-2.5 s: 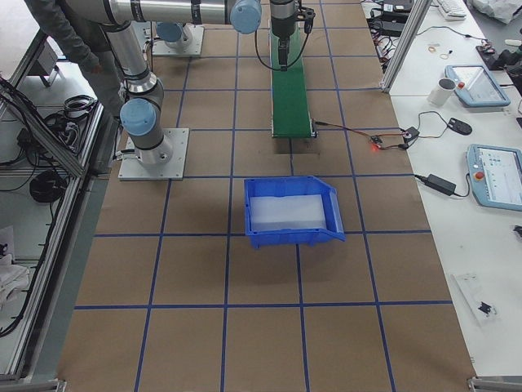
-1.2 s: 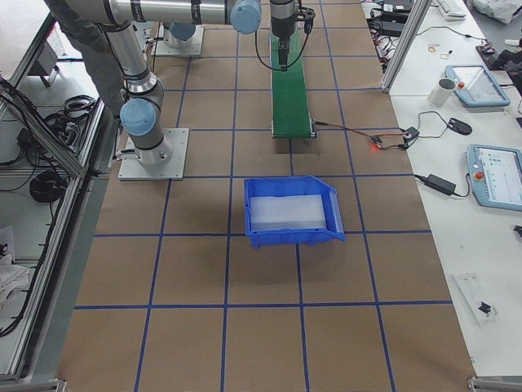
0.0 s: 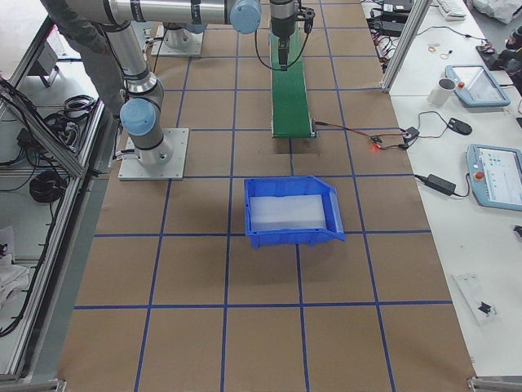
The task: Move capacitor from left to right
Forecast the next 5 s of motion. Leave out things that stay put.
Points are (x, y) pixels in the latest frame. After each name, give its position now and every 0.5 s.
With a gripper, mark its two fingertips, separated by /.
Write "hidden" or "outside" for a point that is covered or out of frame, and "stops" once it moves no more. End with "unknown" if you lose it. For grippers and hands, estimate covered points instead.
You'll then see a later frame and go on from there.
robot's left gripper: outside outside outside outside outside outside outside outside outside outside outside/(287, 2)

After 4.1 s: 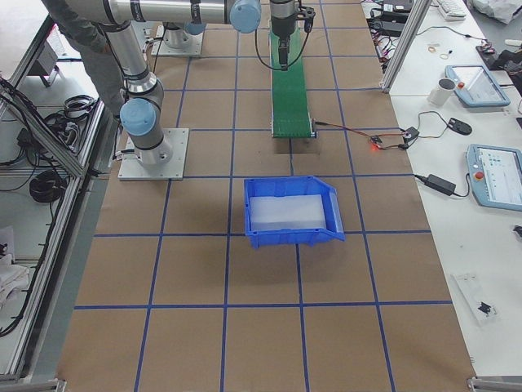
small dark capacitor: hidden hidden hidden hidden hidden hidden hidden (289, 75) (289, 79) (290, 84) (290, 90)
robot's left gripper: outside outside outside/(286, 4) (286, 7)/(286, 11) outside/(286, 9) outside/(287, 1) stops
robot's right gripper: (287, 54)/(285, 70) (287, 56)/(286, 71) (287, 57)/(286, 72) (287, 57)/(286, 72) (287, 58)/(287, 73) (285, 63)/(286, 78) (283, 70)/(285, 86) (281, 76)/(283, 91) (285, 70)/(287, 86) (290, 70)/(292, 88) (293, 75)/(295, 92)

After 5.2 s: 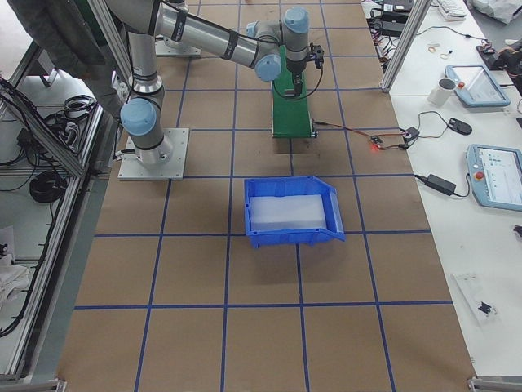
small dark capacitor: (290, 92) (291, 97) (291, 102) (292, 105) (295, 103) (297, 122) (295, 152) (285, 191) (289, 207) (292, 209) (295, 210)
robot's right gripper: (294, 78)/(297, 94) (295, 85)/(297, 100) (292, 94)/(293, 107) (289, 100)/(290, 109) (292, 101)/(292, 107) (298, 112)/(299, 119) (292, 151)/(293, 158) (280, 190)/(282, 199) (287, 203)/(288, 212) (293, 209)/(294, 217) (297, 203)/(298, 212)

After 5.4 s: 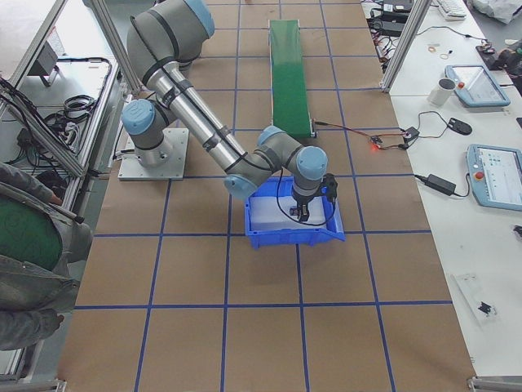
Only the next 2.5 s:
robot's right gripper: (298, 195)/(300, 217) (298, 183)/(301, 207) (296, 153)/(297, 177) (298, 106)/(297, 127) (296, 69)/(295, 88) (290, 53)/(289, 70)

